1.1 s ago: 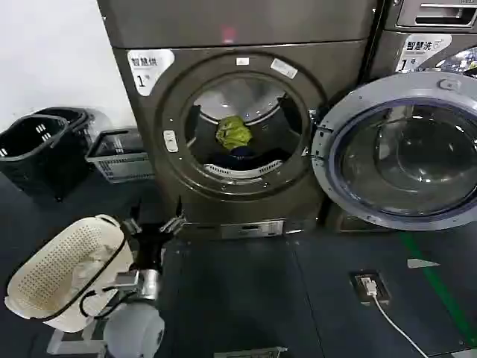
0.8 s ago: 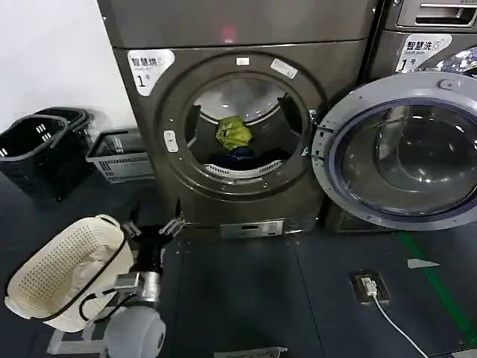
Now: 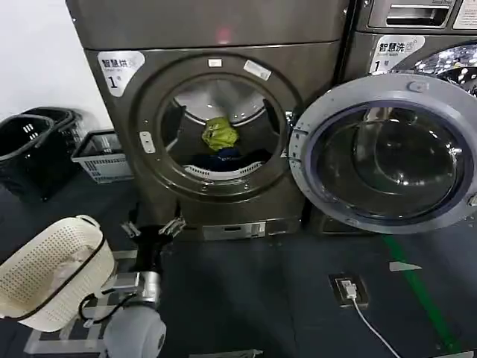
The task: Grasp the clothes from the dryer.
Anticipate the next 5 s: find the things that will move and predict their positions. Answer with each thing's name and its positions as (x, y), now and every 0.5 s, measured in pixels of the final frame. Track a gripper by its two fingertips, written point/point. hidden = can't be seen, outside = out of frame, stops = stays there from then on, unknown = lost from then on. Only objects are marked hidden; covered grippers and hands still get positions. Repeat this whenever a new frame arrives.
dark blue garment: (228, 160) (215, 160) (200, 161) (192, 161) (190, 167) (187, 178) (185, 188) (186, 194) stops
black two-finger gripper: (138, 201)/(178, 198) (138, 201)/(179, 198) (138, 201)/(179, 198) (139, 197)/(180, 195) (139, 195)/(180, 193) (139, 195)/(179, 193) (138, 195)/(179, 193) (141, 192)/(181, 190) (157, 182)/(190, 180) (165, 173)/(196, 177) (174, 165)/(201, 175)

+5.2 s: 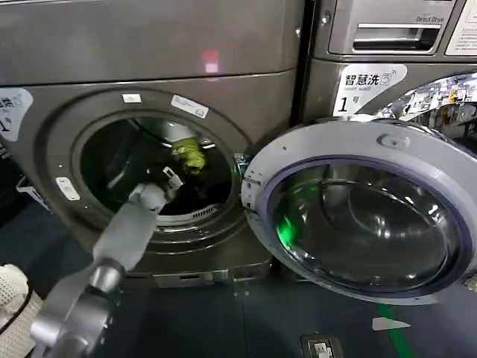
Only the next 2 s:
dark blue garment: (186, 194) (186, 194) (186, 194) (192, 188) (198, 182)
black two-finger gripper: (177, 161)/(203, 174) (171, 169)/(196, 181) (181, 179)/(195, 184) (184, 175)/(194, 178) (187, 170)/(193, 173)

